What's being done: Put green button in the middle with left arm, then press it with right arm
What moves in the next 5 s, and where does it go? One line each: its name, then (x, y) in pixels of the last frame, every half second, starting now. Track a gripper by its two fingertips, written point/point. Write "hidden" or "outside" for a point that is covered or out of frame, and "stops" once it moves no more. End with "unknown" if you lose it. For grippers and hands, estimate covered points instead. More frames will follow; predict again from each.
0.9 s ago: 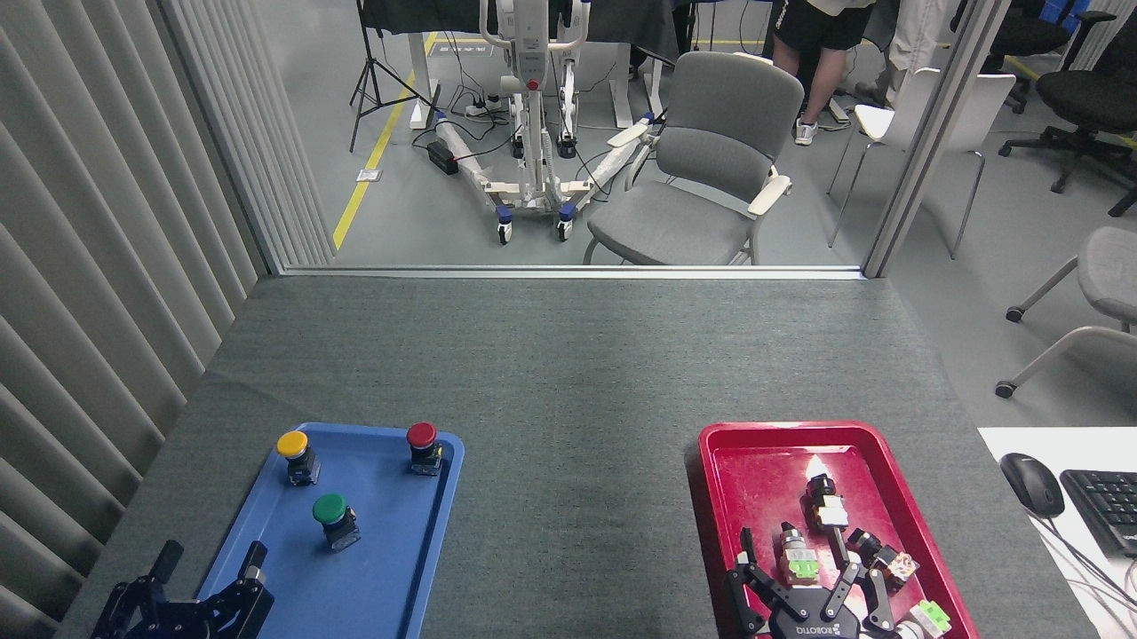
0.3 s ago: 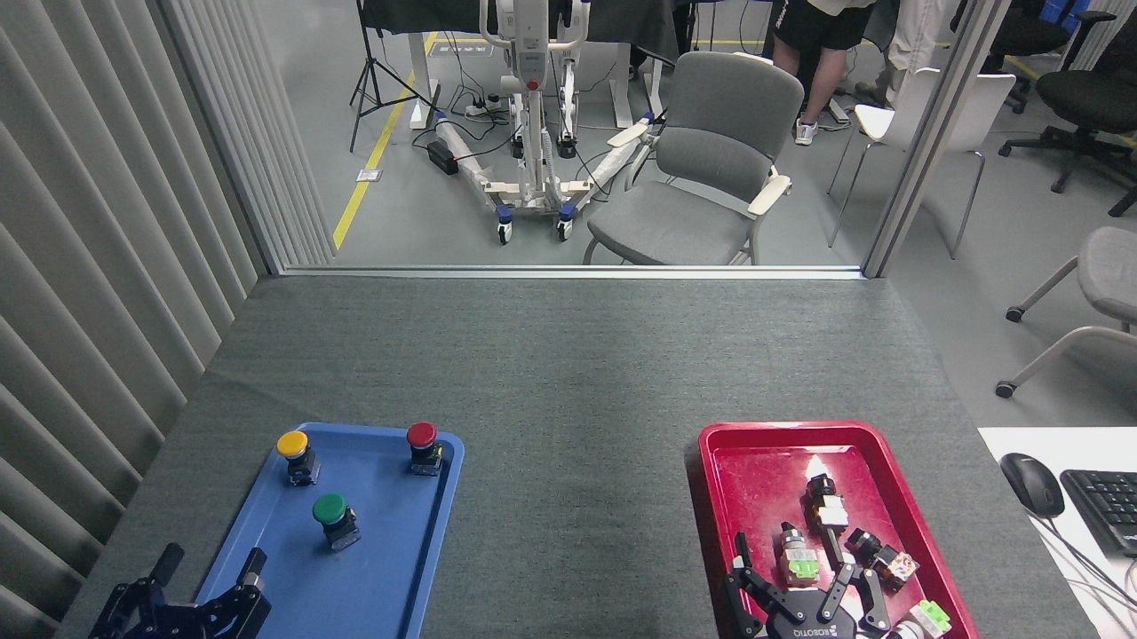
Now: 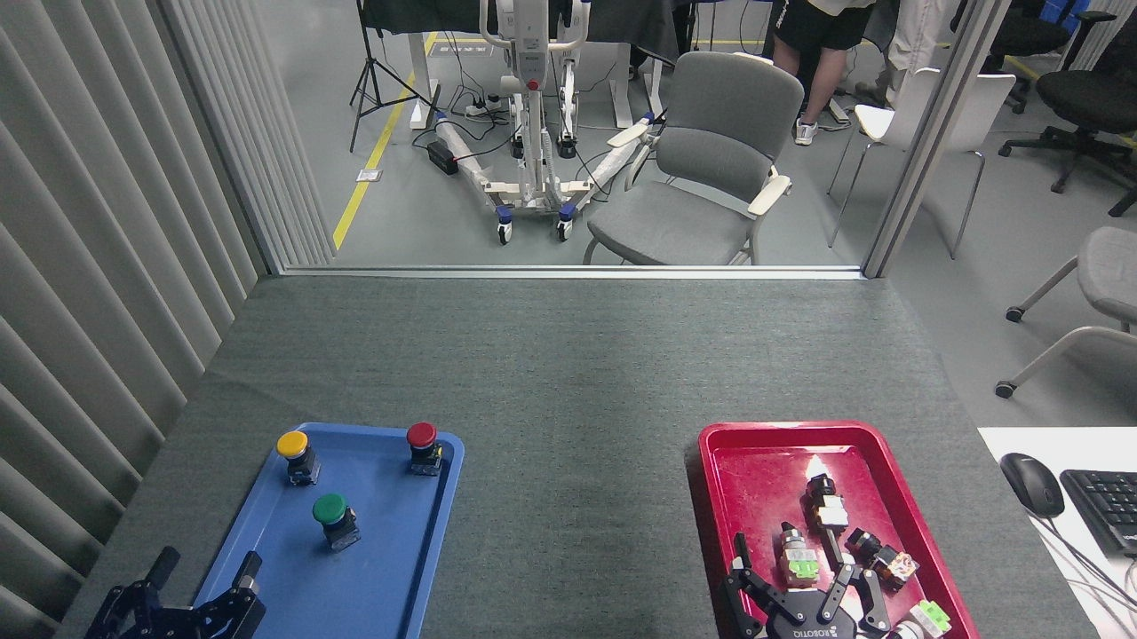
green push button: (336, 520) (336, 520) (336, 520) (336, 520) (335, 520) (332, 517) (391, 488) (513, 523) (579, 547) stops
robot's left gripper: (174, 542)/(250, 546) (167, 542)/(243, 546) (197, 538)/(267, 545) (278, 529)/(339, 544) (303, 515)/(363, 528) (332, 506)/(333, 506) (418, 470)/(418, 470) (571, 516)/(574, 519) (557, 516)/(608, 558) (499, 495)/(556, 531) (309, 520)/(384, 529)
robot's right gripper: (822, 529)/(741, 533) (819, 518)/(737, 525) (809, 522)/(728, 528) (797, 521)/(716, 524) (788, 504)/(708, 507) (775, 496)/(697, 501) (767, 505)/(688, 512) (768, 505)/(689, 512) (751, 505)/(672, 512) (647, 488)/(646, 488) (574, 509)/(574, 509)

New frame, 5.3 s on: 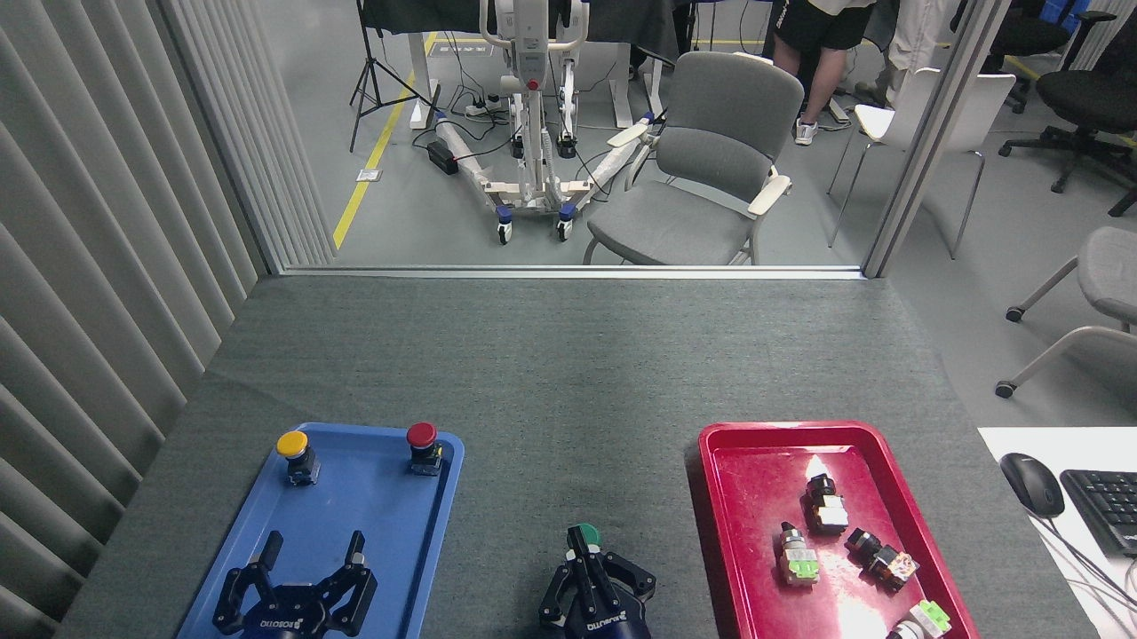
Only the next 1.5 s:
robot's left gripper: (275, 526)/(350, 524) (244, 532)/(321, 528) (232, 535)/(310, 530) (220, 533)/(299, 528)
robot's right gripper: (574, 531)/(573, 531) (622, 504)/(553, 519) (722, 509)/(642, 510) (825, 545)/(745, 543)

